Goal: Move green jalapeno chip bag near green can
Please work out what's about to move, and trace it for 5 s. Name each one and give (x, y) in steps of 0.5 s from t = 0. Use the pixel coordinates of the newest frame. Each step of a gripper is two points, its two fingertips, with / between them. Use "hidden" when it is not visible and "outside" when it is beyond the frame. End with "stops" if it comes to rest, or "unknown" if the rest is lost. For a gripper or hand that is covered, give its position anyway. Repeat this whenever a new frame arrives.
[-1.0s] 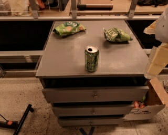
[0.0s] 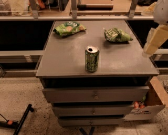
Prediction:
robot gripper: (145, 56)/(142, 13) (137, 44)/(133, 6) (131, 39)/(129, 3) (130, 38)/(129, 3) (126, 40)/(127, 5) (122, 45)/(124, 10) (116, 48)/(120, 16) (112, 45)/(115, 21) (110, 43)/(112, 25) (112, 43)/(113, 27) (113, 40)/(113, 31)

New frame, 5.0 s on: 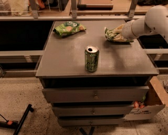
green jalapeno chip bag: (118, 36) (116, 36) (115, 34) (115, 31) (108, 29) (98, 30) (91, 31) (84, 33) (81, 35) (81, 37) (81, 39)
robot gripper: (113, 40)/(113, 31) (112, 37)/(111, 31) (112, 33)/(111, 28) (112, 29)/(112, 23) (104, 27)/(103, 21) (94, 28)/(93, 22) (88, 30)/(86, 24) (81, 31)/(79, 26) (78, 34)/(75, 28) (78, 36)/(76, 30) (78, 39)/(76, 32)

